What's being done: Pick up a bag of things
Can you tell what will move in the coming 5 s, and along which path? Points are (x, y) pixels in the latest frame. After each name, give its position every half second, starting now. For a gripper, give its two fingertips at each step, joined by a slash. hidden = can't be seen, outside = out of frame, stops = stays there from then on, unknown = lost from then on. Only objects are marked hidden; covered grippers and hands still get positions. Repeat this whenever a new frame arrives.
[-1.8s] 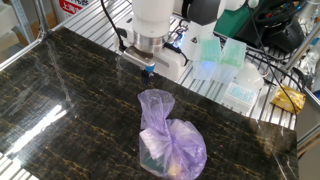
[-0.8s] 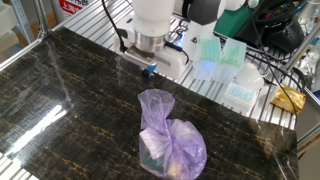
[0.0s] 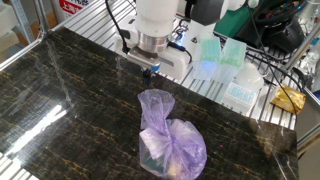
gripper: (147, 84)/(147, 84) (149, 86)/(149, 86) (151, 92)/(151, 92) (158, 100)/(158, 100) (159, 104)/(159, 104) (160, 107)/(160, 107) (164, 114)/(164, 114) (165, 114)/(165, 114) (165, 116)/(165, 116) (170, 126)/(170, 126) (169, 133)/(169, 133)

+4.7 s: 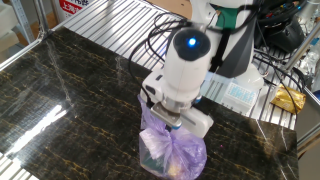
gripper: (169, 131)/(169, 131) (169, 134)/(169, 134) (169, 135)/(169, 135) (169, 135)/(169, 135) (169, 135)/(169, 135) (160, 129)/(180, 146) (168, 127)/(185, 147) (169, 127)/(186, 147) (173, 129)/(187, 150) (171, 132)/(184, 153) (169, 135)/(182, 155)

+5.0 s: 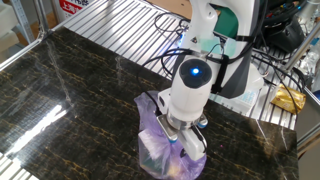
gripper: (169, 134)/(183, 154) (169, 135)/(182, 155) (168, 135)/(181, 155) (169, 134)/(181, 154) (168, 135)/(181, 155) (167, 137)/(180, 158) (167, 137)/(180, 158) (167, 137)/(180, 158) (173, 147)/(173, 147) (173, 143)/(173, 143) (176, 140)/(176, 140)

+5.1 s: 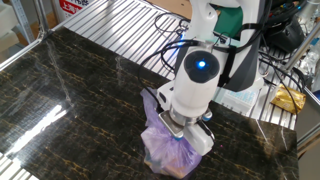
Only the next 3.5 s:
purple plastic bag of items: (170, 141) (170, 138) (172, 136) stops
gripper: (178, 138)/(178, 138) (180, 136)/(180, 136) (181, 132)/(181, 132) (183, 131)/(183, 131) stops

